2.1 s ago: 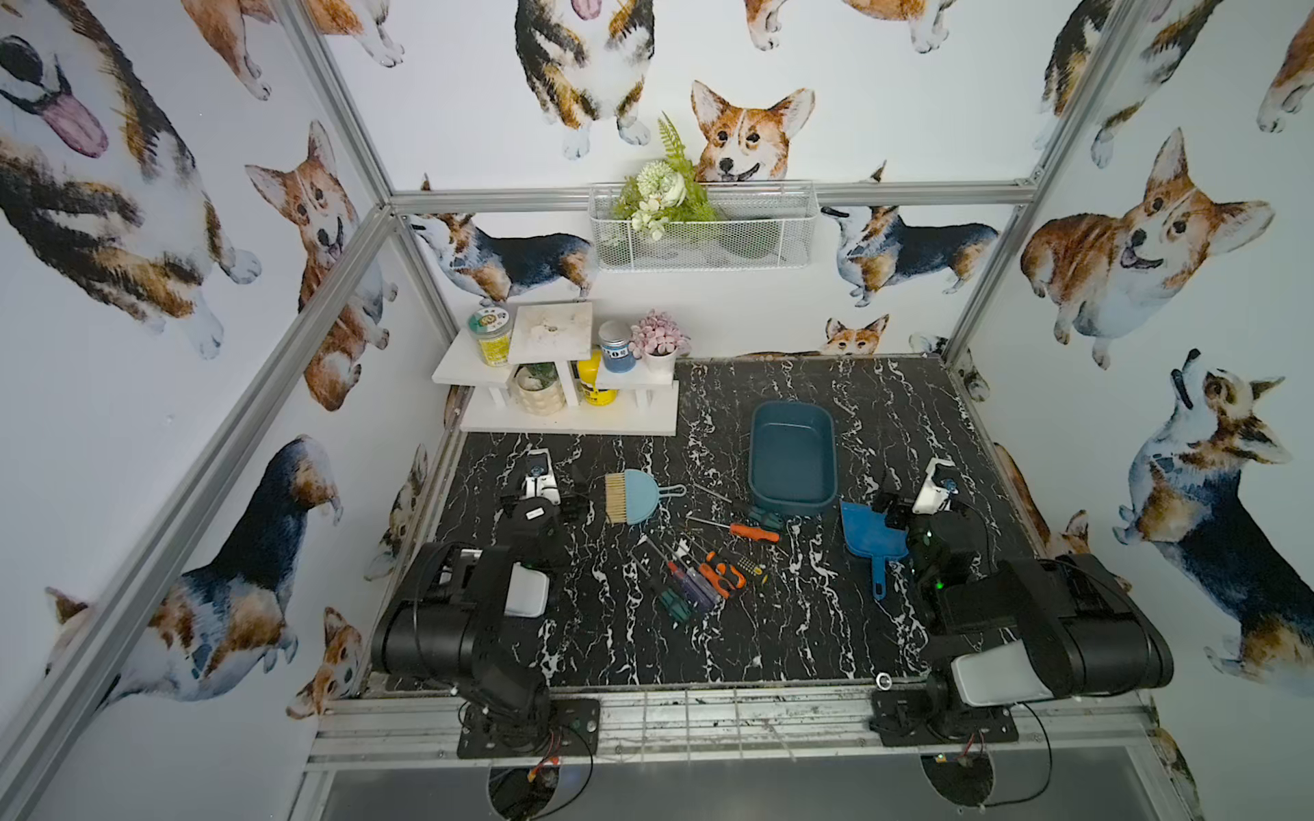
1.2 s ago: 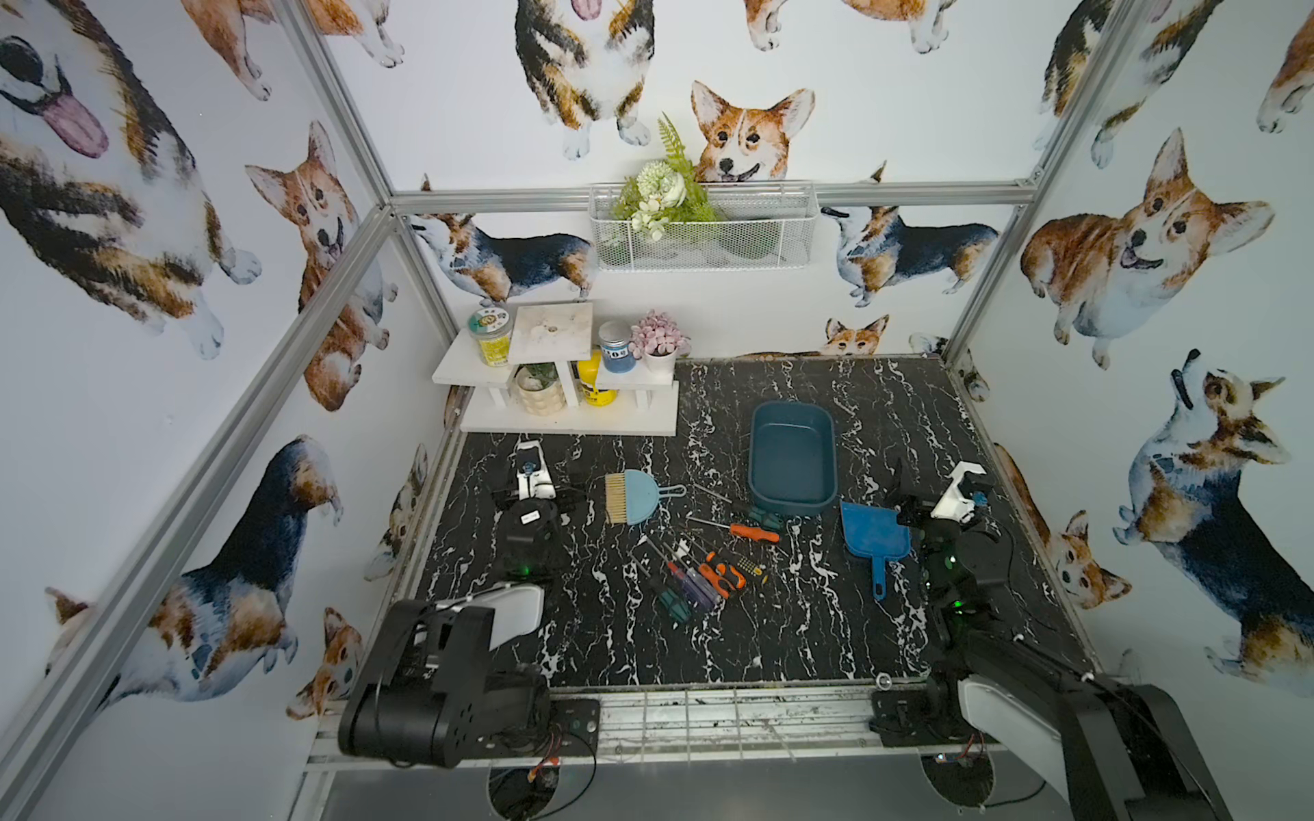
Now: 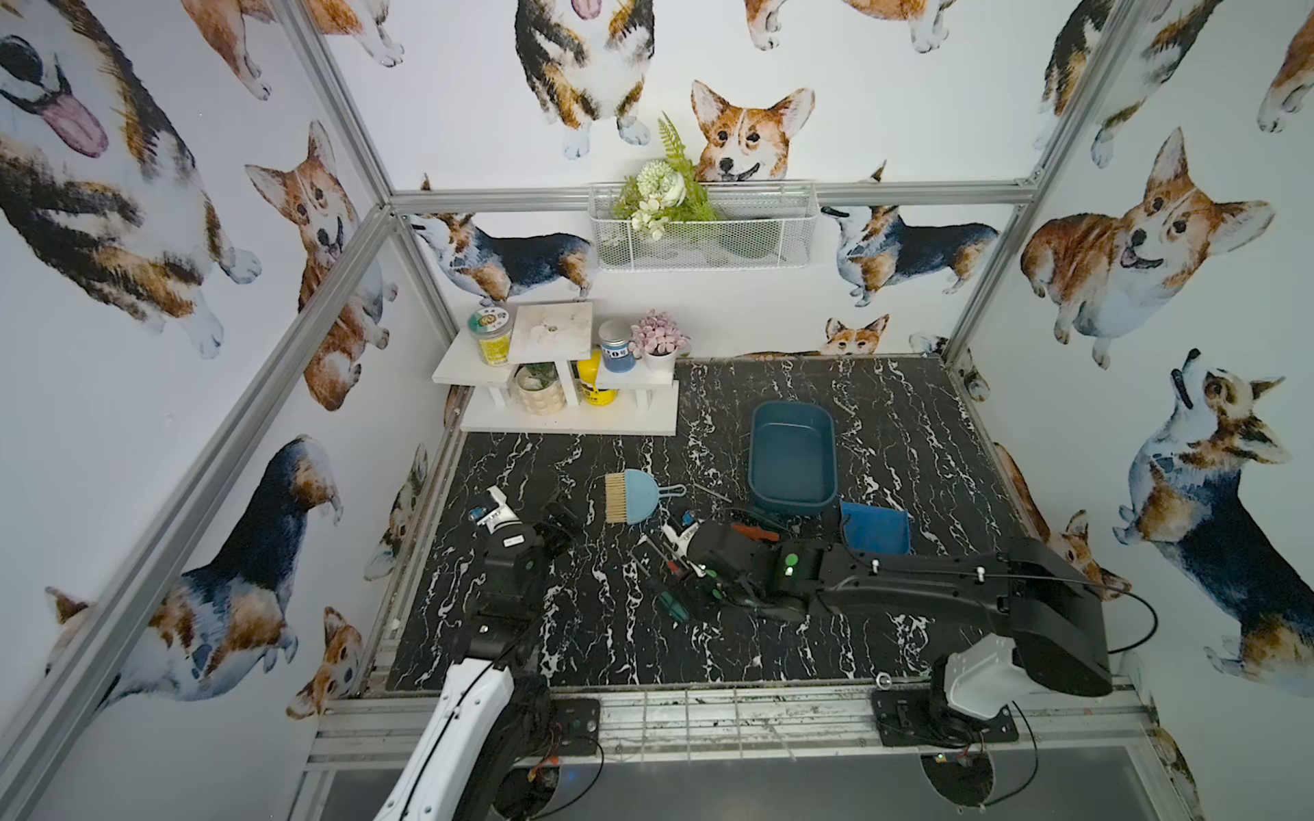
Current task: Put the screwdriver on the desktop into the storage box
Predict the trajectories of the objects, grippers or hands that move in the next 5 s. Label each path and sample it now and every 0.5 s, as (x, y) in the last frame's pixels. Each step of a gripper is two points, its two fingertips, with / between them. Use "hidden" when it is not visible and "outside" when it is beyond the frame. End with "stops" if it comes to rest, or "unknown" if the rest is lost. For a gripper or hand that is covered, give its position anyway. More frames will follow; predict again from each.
short green-black screwdriver: (667, 597) hidden hidden hidden hidden (764, 464) (760, 468) (760, 468) (760, 468) (760, 468) hidden
left gripper: (548, 507)/(581, 532) (544, 513)/(577, 535) (548, 507)/(581, 532) (556, 495)/(591, 515) (602, 523)/(628, 544) (609, 536)/(632, 562) (670, 564)/(657, 598) (702, 577)/(684, 603) (698, 586)/(688, 597) (705, 561)/(697, 571) (759, 506)/(750, 513)
right gripper: (684, 603)/(700, 579) (666, 621)/(687, 600) (663, 626)/(671, 618) (751, 503)/(762, 497) (774, 476)/(782, 472) (765, 469)/(784, 458) (794, 488)/(802, 464) (802, 501)/(811, 476) (802, 501)/(810, 476) (811, 500)/(819, 475) (841, 507)/(850, 481)

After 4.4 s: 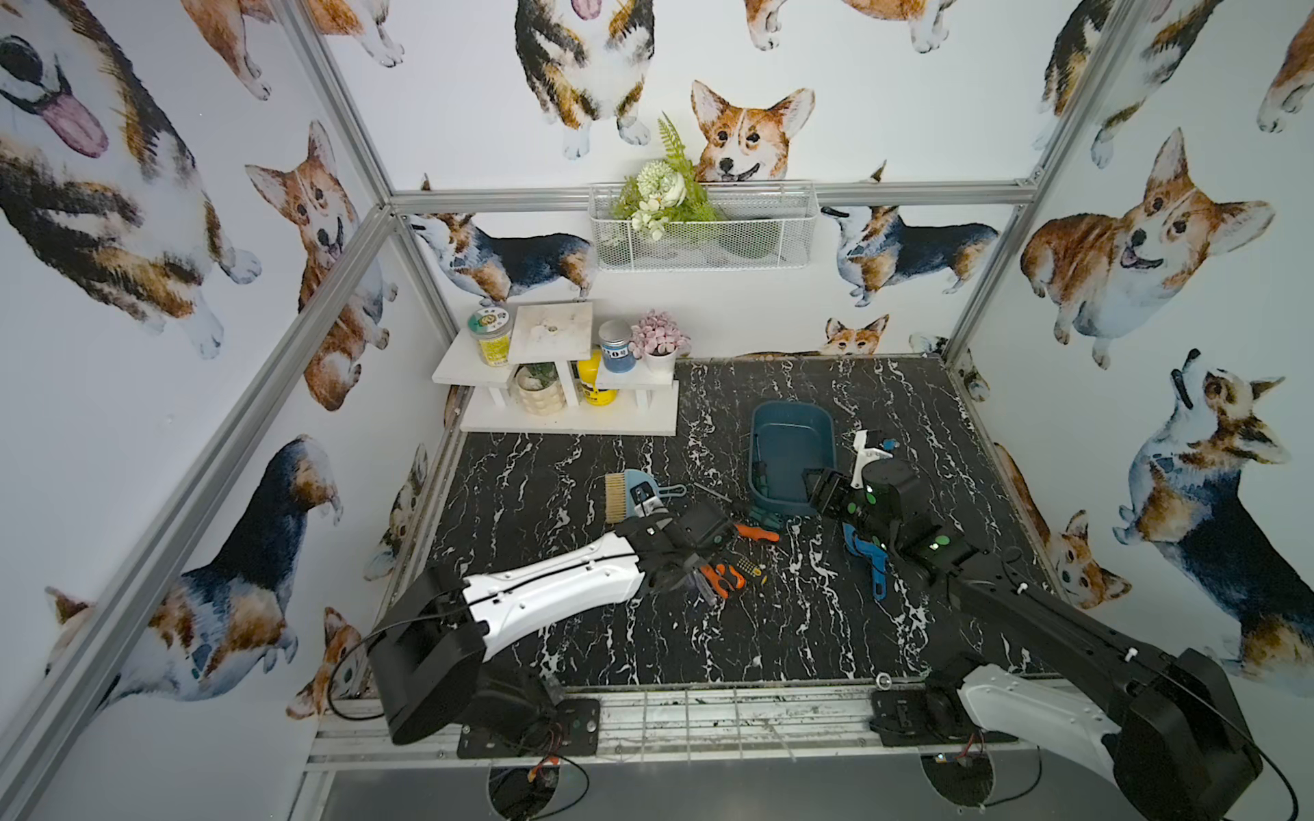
blue-red screwdriver: (694, 579) (694, 579) (694, 579) (694, 579) (694, 579) (694, 579) hidden hidden hidden hidden (795, 470)
left gripper: (698, 569)/(690, 579) (752, 514)/(743, 521) (806, 459)/(796, 463) (814, 459)/(797, 463) (803, 459)/(775, 464) (724, 497)/(708, 506) (605, 547)/(621, 565) (568, 570)/(597, 587) (563, 571)/(595, 589) (567, 562)/(597, 579) (581, 540)/(608, 560)
right gripper: (807, 499)/(815, 474) (837, 506)/(846, 480) (867, 514)/(877, 486) (868, 517)/(878, 490) (851, 514)/(861, 488) (788, 523)/(798, 499) (703, 583)/(723, 564) (688, 604)/(707, 587) (684, 605)/(692, 599) (717, 540)/(725, 534) (791, 478)/(801, 474)

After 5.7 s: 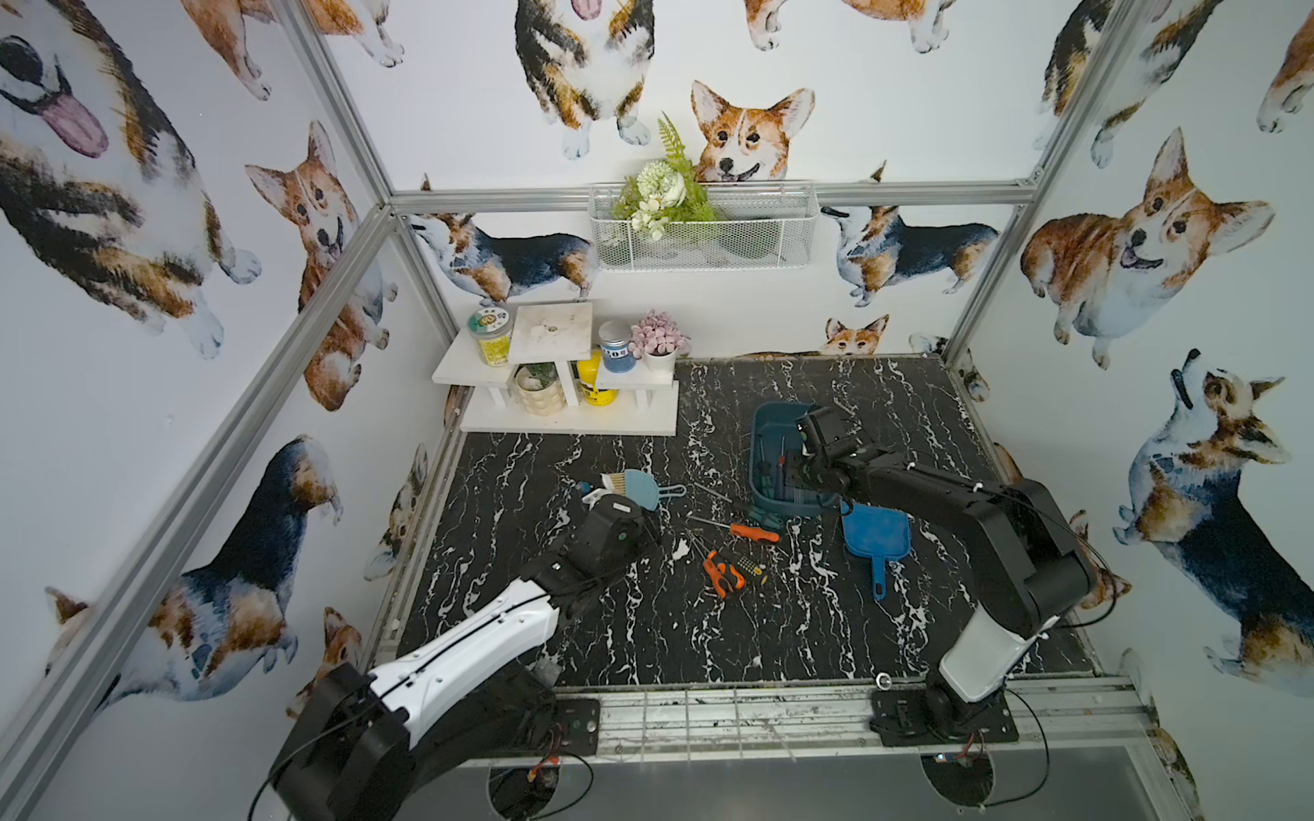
slim orange screwdriver: (712, 573) (712, 573) hidden hidden hidden hidden hidden (772, 470) stops
left gripper: (632, 532)/(649, 554) (713, 564)/(694, 593) (731, 581)/(713, 598) (723, 579)/(715, 588) (733, 547)/(724, 555) (788, 474)/(777, 480) (803, 468)/(788, 474) (816, 455)/(792, 461) (736, 463)/(712, 473) (652, 504)/(632, 520) (629, 523)/(609, 541)
right gripper: (786, 482)/(807, 472) (796, 494)/(805, 470) (802, 504)/(810, 479) (803, 506)/(812, 481) (813, 506)/(822, 481) (847, 505)/(858, 476) (850, 513)/(860, 484) (849, 514)/(859, 485) (801, 524)/(810, 498) (743, 554)/(760, 535) (722, 575)/(742, 560)

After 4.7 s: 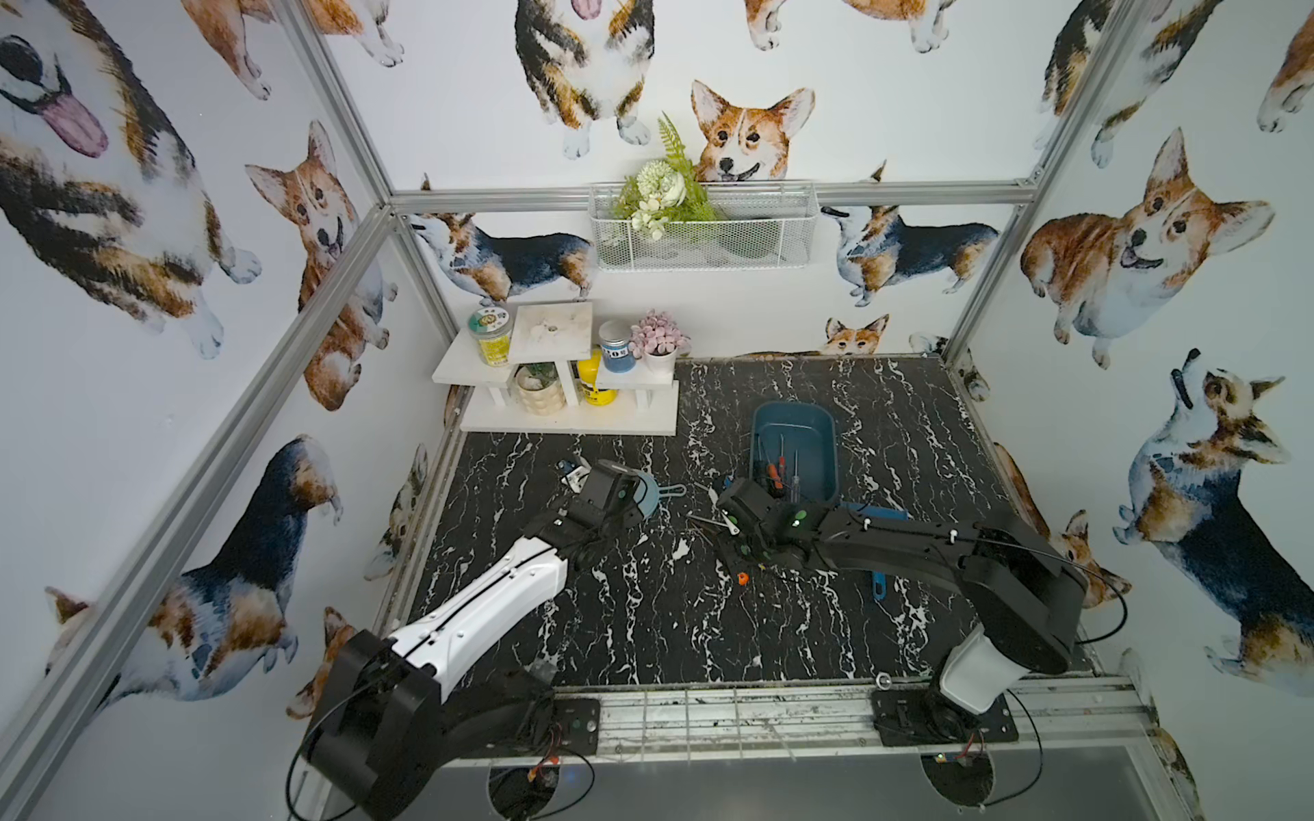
stubby orange screwdriver: (733, 569) hidden hidden hidden (809, 484) hidden (819, 486) stops
left gripper: (630, 519)/(612, 538) (628, 524)/(608, 543) (623, 527)/(603, 546) (624, 523)/(603, 543) (650, 519)/(630, 540) (685, 533)/(663, 555) (730, 559)/(705, 583) (754, 562)/(729, 587) (748, 572)/(737, 581) (722, 576)/(712, 584) (781, 500)/(770, 507)
right gripper: (725, 566)/(747, 550) (721, 579)/(740, 565) (721, 588)/(732, 580) (764, 526)/(772, 520) (801, 482)/(809, 478) (797, 484)/(813, 474) (827, 498)/(836, 474) (837, 503)/(845, 478) (840, 503)/(848, 478) (840, 503)/(848, 478) (850, 501)/(860, 474)

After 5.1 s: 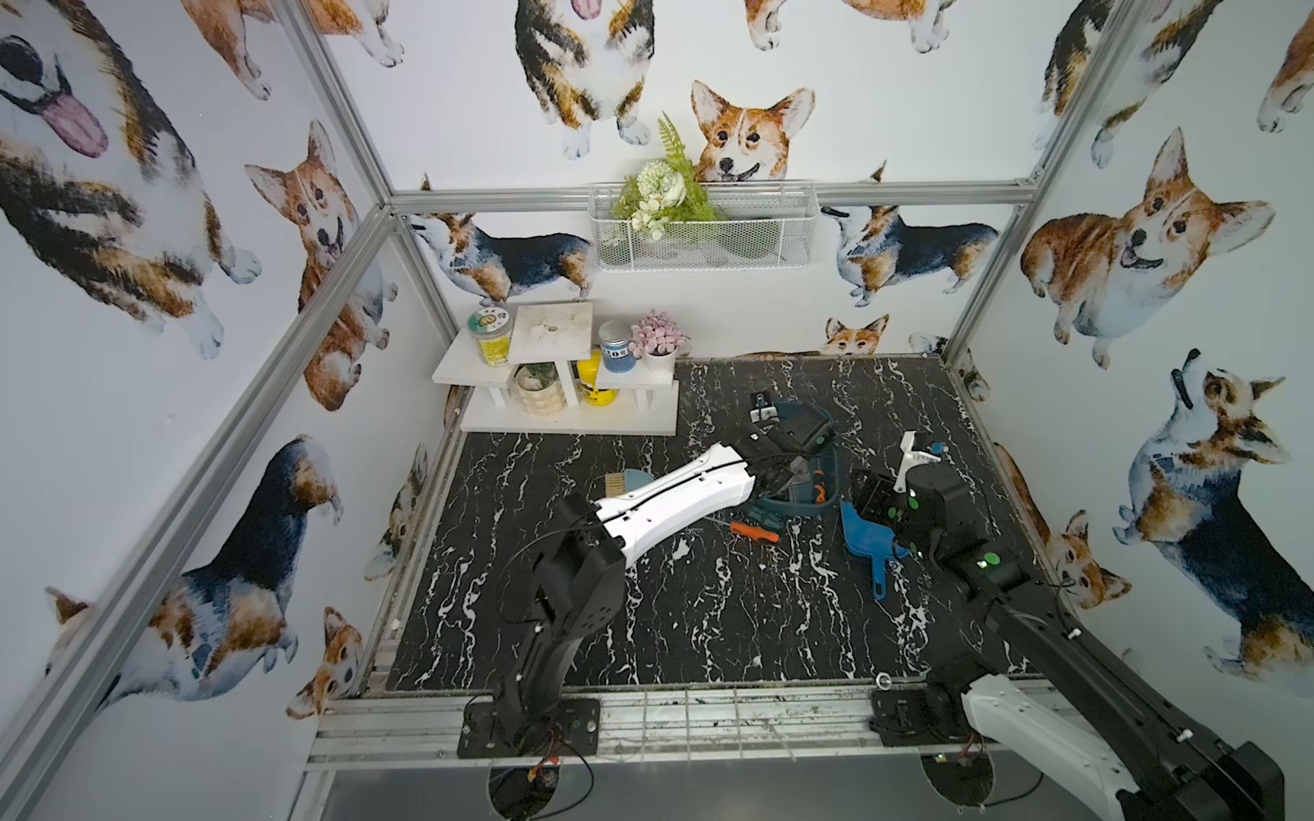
long orange screwdriver: (739, 527) (739, 527) (739, 527) (739, 527) (739, 527) (739, 527) (739, 527) (737, 526) (749, 501) (792, 453) (792, 459)
left gripper: (805, 472)/(795, 478) (821, 464)/(811, 470) (828, 451)/(807, 458) (776, 454)/(751, 464) (659, 489)/(636, 503) (605, 531)/(594, 549) (581, 527)/(598, 544) (573, 525)/(599, 542) (578, 523)/(604, 540) (611, 516)/(625, 535) (675, 521)/(660, 541)
right gripper: (854, 501)/(864, 472) (860, 505)/(871, 476) (862, 501)/(872, 472) (836, 503)/(846, 476) (775, 519)/(786, 497) (738, 543)/(758, 526) (740, 547)/(759, 530) (741, 548)/(752, 539) (751, 524)/(762, 517) (790, 475)/(802, 469) (789, 476)/(808, 466)

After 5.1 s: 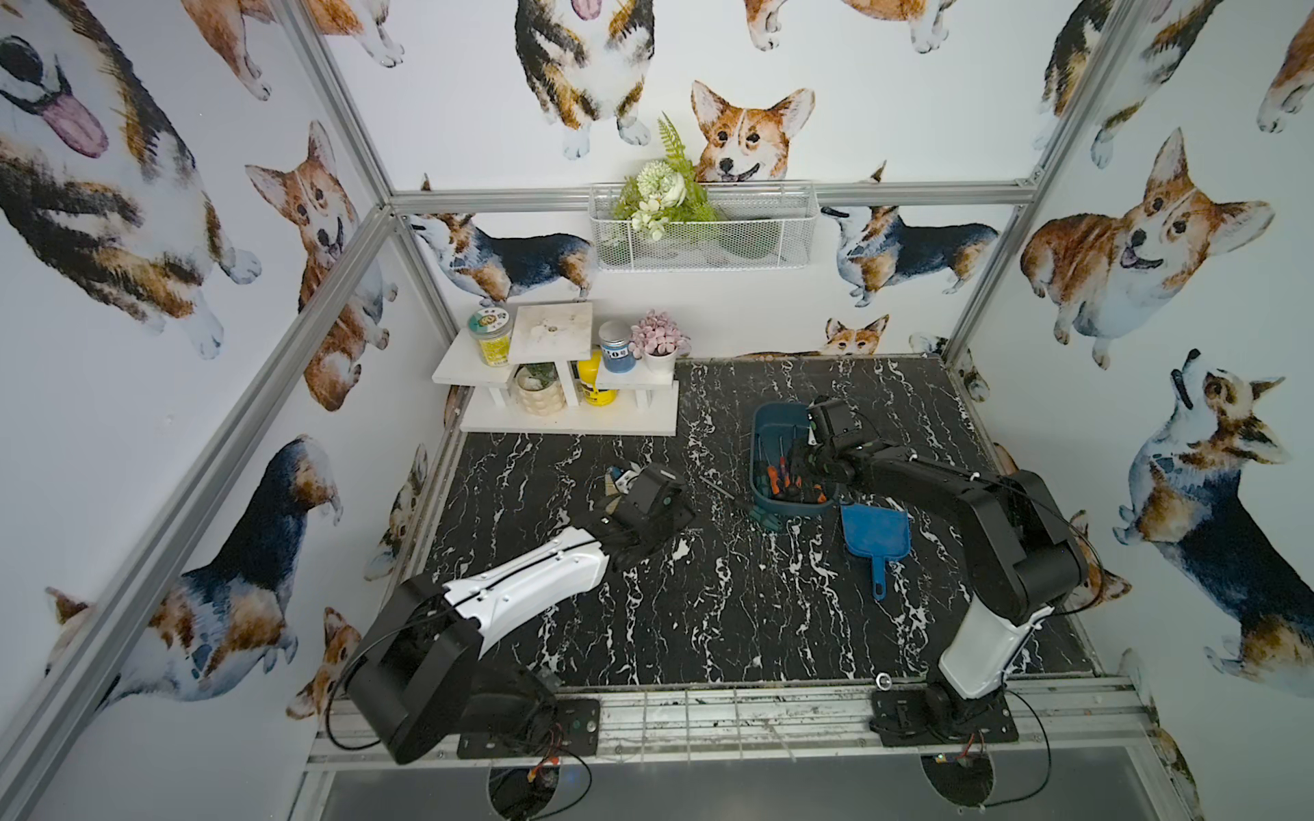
long green screwdriver: (745, 505) (745, 505) (747, 507) (746, 508) (739, 508) (765, 464) (773, 462) stops
left gripper: (684, 521)/(665, 542) (729, 493)/(710, 515) (745, 497)/(723, 519) (740, 507)/(732, 515) (736, 500)/(727, 508) (769, 454)/(759, 460) (781, 454)/(771, 458) (799, 434)/(771, 436) (717, 447)/(715, 449) (549, 501)/(609, 507) (503, 513)/(578, 511)
right gripper: (788, 476)/(809, 466) (813, 476)/(821, 449) (834, 495)/(842, 470) (834, 495)/(842, 470) (836, 495)/(844, 470) (836, 495)/(844, 470) (838, 495)/(846, 470) (839, 491)/(847, 466) (858, 492)/(883, 478) (891, 498)/(950, 507) (885, 505)/(958, 515)

